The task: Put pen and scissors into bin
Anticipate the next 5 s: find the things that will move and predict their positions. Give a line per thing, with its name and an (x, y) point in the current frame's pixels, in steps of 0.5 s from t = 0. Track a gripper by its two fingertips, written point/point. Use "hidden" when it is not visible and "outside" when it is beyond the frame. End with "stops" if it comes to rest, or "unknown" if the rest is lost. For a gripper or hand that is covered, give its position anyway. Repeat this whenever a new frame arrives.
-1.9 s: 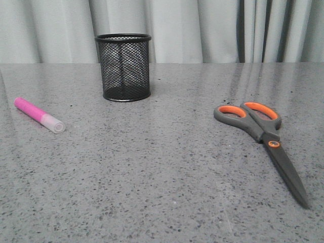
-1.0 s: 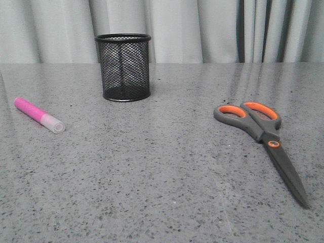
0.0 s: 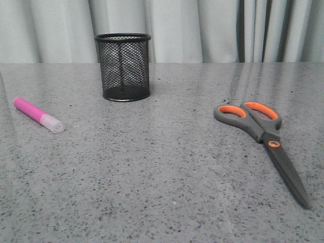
pink pen: (39, 115) (39, 115) (39, 115) (37, 116) (31, 118) hidden hidden (125, 18) (115, 57) (121, 57) (123, 57)
robot's left gripper: outside outside (3, 81)/(26, 67) (10, 106)/(34, 95) (19, 109)/(33, 103) (45, 81)/(50, 79) outside outside outside outside outside
robot's right gripper: outside outside outside outside outside outside outside outside outside outside (266, 62)/(301, 66)

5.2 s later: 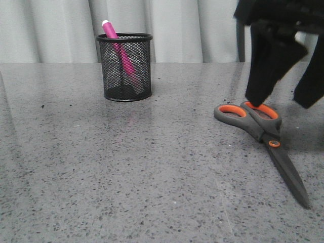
grey and orange scissors: (267, 139) (267, 139) (274, 136) hidden hidden (126, 10) (121, 37) (123, 42) (128, 40) stops
robot's right gripper: (259, 98)/(296, 99) (246, 135)/(284, 134) (253, 135)/(280, 133) (252, 139)/(270, 136) outside outside (112, 20)/(123, 20) (107, 26)/(124, 26) outside outside outside

